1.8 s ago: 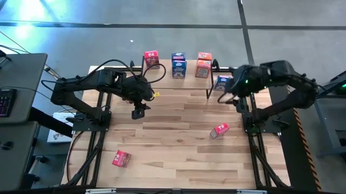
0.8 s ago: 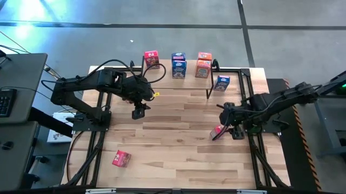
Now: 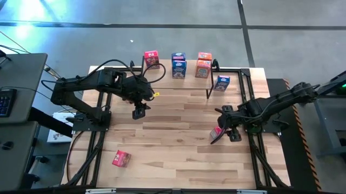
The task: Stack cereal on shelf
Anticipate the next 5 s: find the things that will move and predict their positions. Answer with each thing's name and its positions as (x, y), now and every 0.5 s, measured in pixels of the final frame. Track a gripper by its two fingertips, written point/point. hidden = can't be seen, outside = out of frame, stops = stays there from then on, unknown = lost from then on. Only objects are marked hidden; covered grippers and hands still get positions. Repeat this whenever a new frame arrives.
pink cereal box: (220, 131) (220, 131) (220, 131) (216, 129) (208, 125) (199, 121) (189, 114) (185, 111) (183, 111) (182, 109) (180, 109)
robot's left gripper: (149, 100)/(150, 108) (150, 100)/(150, 108) (149, 100)/(150, 108) (149, 96)/(151, 107) (150, 94)/(152, 105) (157, 92)/(159, 103) (165, 92)/(166, 104) (170, 93)/(171, 104) (180, 98)/(180, 111) stops
robot's right gripper: (223, 133)/(221, 124) (222, 133)/(220, 124) (222, 133)/(220, 126) (222, 132)/(221, 127) (215, 130)/(215, 125) (204, 122)/(204, 116) (195, 116)/(196, 110) (192, 111)/(192, 105) (191, 113)/(191, 107) (188, 111)/(189, 105) (187, 111)/(187, 105)

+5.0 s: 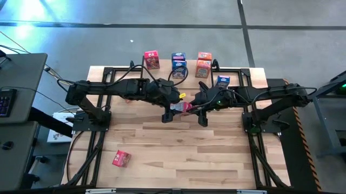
pink cereal box: (180, 109) (180, 108) (180, 108) (180, 108) (181, 108) (182, 108) (181, 106) (178, 101) (175, 96) (170, 93) (164, 92)
robot's left gripper: (182, 100)/(182, 112) (182, 100)/(182, 111) (182, 102)/(182, 110) (182, 102)/(182, 109) (182, 104)/(182, 111) (182, 103)/(182, 111) (182, 101)/(181, 108) (177, 90)/(178, 97) (174, 89)/(175, 96) (167, 89)/(168, 95) (162, 87)/(163, 93)
robot's right gripper: (187, 111)/(187, 105) (185, 110)/(186, 105) (185, 110)/(186, 105) (185, 110)/(186, 105) (185, 112)/(186, 105) (189, 112)/(189, 102) (207, 107)/(206, 97) (216, 109)/(215, 100) (217, 113)/(216, 104) (215, 116)/(214, 108) (213, 121)/(212, 113)

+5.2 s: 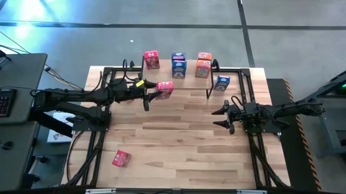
pink cereal box: (164, 91) (159, 81) (157, 74) (156, 73) (156, 71) (155, 70) stops
robot's left gripper: (161, 86)/(163, 92) (156, 76)/(159, 81) (152, 68)/(155, 73) (152, 68)/(154, 73) (153, 66)/(155, 71) (152, 65)/(154, 70) (151, 64)/(153, 69) (149, 62)/(152, 69) (142, 59)/(145, 66) (148, 59)/(152, 68) (160, 69)/(165, 77)

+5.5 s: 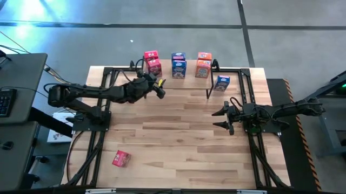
robot's left gripper: (159, 74)/(165, 80) (153, 73)/(160, 78) (150, 74)/(158, 79) (157, 72)/(165, 77) (157, 60)/(165, 64) (162, 60)/(169, 64) (159, 63)/(166, 66) (161, 64)/(168, 68) (162, 65)/(169, 69) (159, 65)/(166, 68) (163, 65)/(170, 69)

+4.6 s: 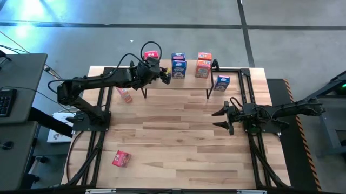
robot's left gripper: (159, 65)/(166, 68) (165, 66)/(171, 71) (166, 71)/(171, 78) (161, 81)/(165, 90) (151, 88)/(155, 96) (147, 90)/(151, 97) stops
robot's right gripper: (213, 124)/(211, 116) (213, 124)/(211, 116) (213, 124)/(211, 116) (213, 124)/(211, 116) (213, 124)/(211, 116) (212, 121)/(211, 113) (213, 112)/(214, 104) (223, 99)/(226, 91) (229, 90)/(233, 81) (228, 85)/(231, 76) (225, 87)/(227, 78)

